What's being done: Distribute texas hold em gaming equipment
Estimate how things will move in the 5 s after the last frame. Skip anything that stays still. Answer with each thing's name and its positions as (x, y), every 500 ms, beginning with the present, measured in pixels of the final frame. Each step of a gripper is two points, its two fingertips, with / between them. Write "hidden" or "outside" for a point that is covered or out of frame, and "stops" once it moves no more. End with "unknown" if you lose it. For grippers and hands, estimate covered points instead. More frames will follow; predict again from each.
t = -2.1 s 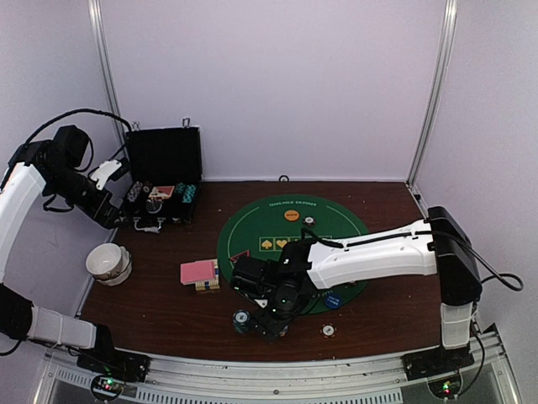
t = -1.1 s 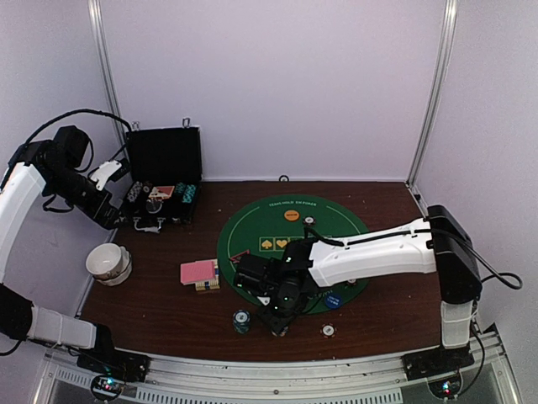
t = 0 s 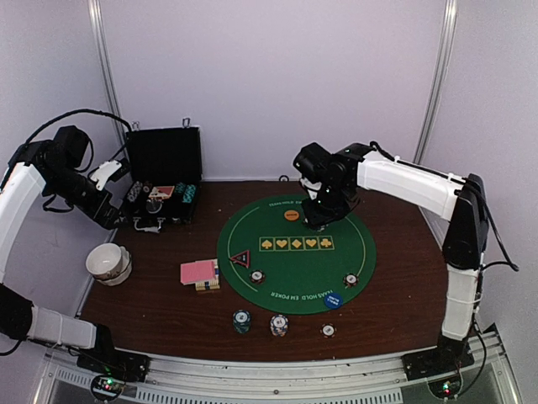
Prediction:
blue and white poker chips: (279, 323) (279, 323) (279, 323) (279, 323) (279, 323) (279, 323) (279, 323) (279, 323) (279, 320) (278, 307) (277, 293)
robot's right gripper: (311, 227)/(324, 222) (319, 223)/(330, 220) (321, 222)/(332, 219) (318, 225)/(336, 221) (292, 219)/(316, 209) (263, 311)/(288, 288) (264, 333)/(288, 310) (267, 328)/(286, 311) (269, 328)/(284, 314) (272, 327)/(283, 317) (267, 311)/(278, 302)

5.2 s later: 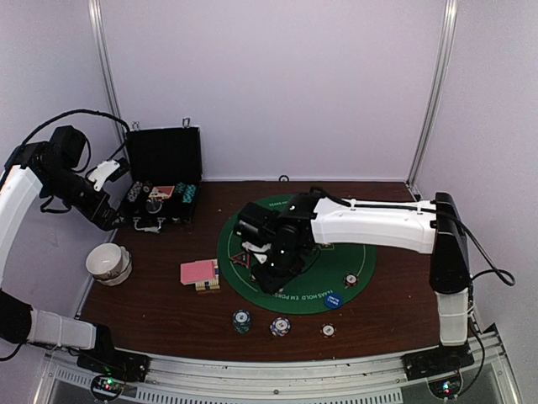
blue and white poker chips: (277, 288) (276, 260) (267, 259) (262, 261) hidden hidden hidden hidden hidden hidden hidden
blue and white poker chips: (280, 326) (280, 326) (280, 326) (280, 326) (280, 326) (280, 326) (281, 326) (283, 326) (284, 326) (283, 325) (298, 304)
robot's right gripper: (266, 289)/(278, 281) (270, 260)/(281, 254) (261, 261)/(272, 256) (252, 261)/(271, 255) (257, 249)/(276, 242) (266, 311)/(291, 290) (264, 331)/(288, 310) (268, 334)/(288, 316) (273, 331)/(285, 320) (273, 333)/(284, 323) (279, 317)/(290, 308)

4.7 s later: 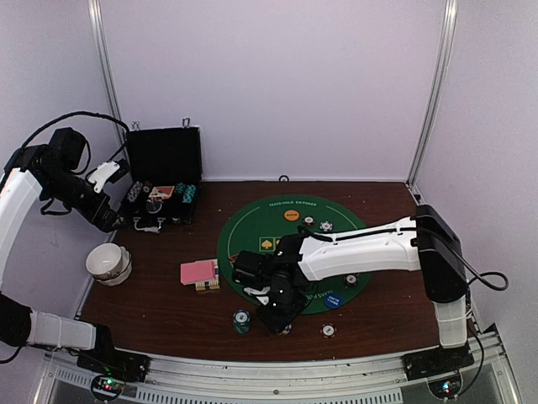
blue and white poker chips: (282, 325) (308, 290) (324, 280) (329, 280) stops
green poker chips: (241, 317) (241, 317) (241, 317) (241, 317) (241, 317) (241, 317) (241, 317) (241, 317) (241, 317) (242, 315) (265, 273)
robot's right gripper: (273, 331)/(284, 321) (294, 293)/(305, 285) (319, 279)/(331, 273) (321, 282)/(333, 277) (305, 277)/(327, 265) (229, 315)/(253, 290) (230, 325)/(251, 301) (232, 328)/(250, 308) (234, 323)/(246, 310) (236, 321)/(245, 310) (249, 287)/(260, 277)

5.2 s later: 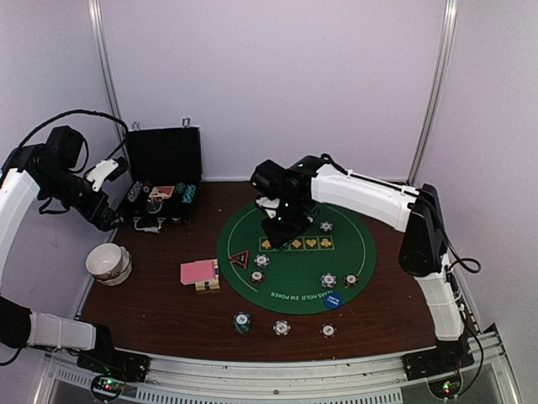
green poker chips: (282, 244) (296, 219) (295, 226) (294, 229) hidden hidden (294, 229) stops
robot's right gripper: (274, 246)/(286, 239) (294, 227)/(305, 223) (291, 228)/(302, 225) (286, 229)/(303, 225) (268, 222)/(290, 214) (237, 319)/(256, 294) (238, 335)/(254, 312) (233, 326)/(248, 306) (235, 327)/(246, 313) stops

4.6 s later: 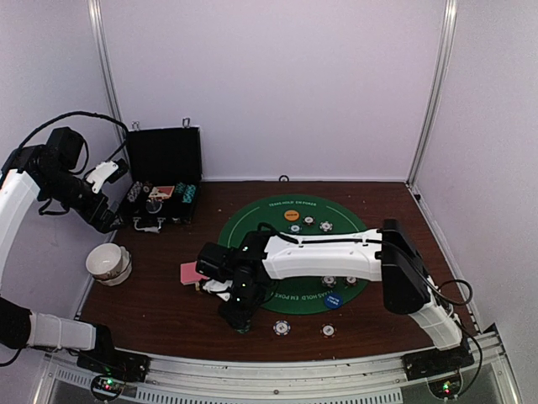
robot's right gripper: (234, 326)/(244, 312) (235, 327)/(246, 313) (237, 326)/(245, 315) (233, 318)/(242, 307) (255, 289)/(265, 281) (257, 292)/(267, 284) (255, 296)/(268, 286) (244, 295)/(263, 278) (233, 335)/(251, 312) (235, 334)/(248, 317) (235, 327)/(243, 317)

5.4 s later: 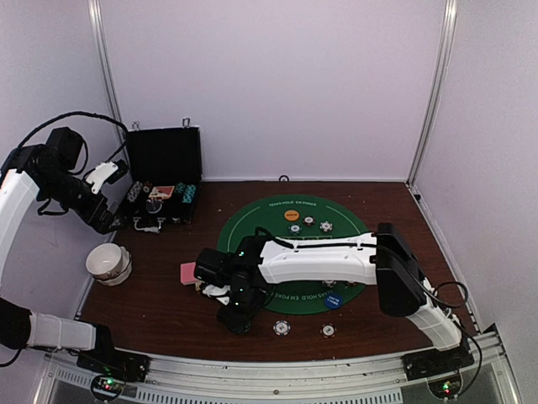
green poker chips: (242, 323) (242, 323) hidden hidden hidden hidden hidden (308, 294) stops
robot's left gripper: (106, 208)/(126, 226) (106, 208)/(126, 226) (106, 208)/(126, 226) (106, 208)/(126, 226) (108, 210)/(127, 229) (122, 223)/(137, 243) (142, 244)/(153, 267) (164, 254)/(171, 279) (181, 258)/(183, 285) (186, 257)/(186, 285) (187, 260)/(186, 287)
robot's right gripper: (233, 330)/(246, 313) (237, 331)/(247, 318) (239, 330)/(247, 319) (240, 327)/(248, 316) (281, 289)/(291, 280) (299, 296)/(309, 288) (303, 299)/(316, 290) (288, 279)/(318, 264) (285, 257)/(318, 248) stops

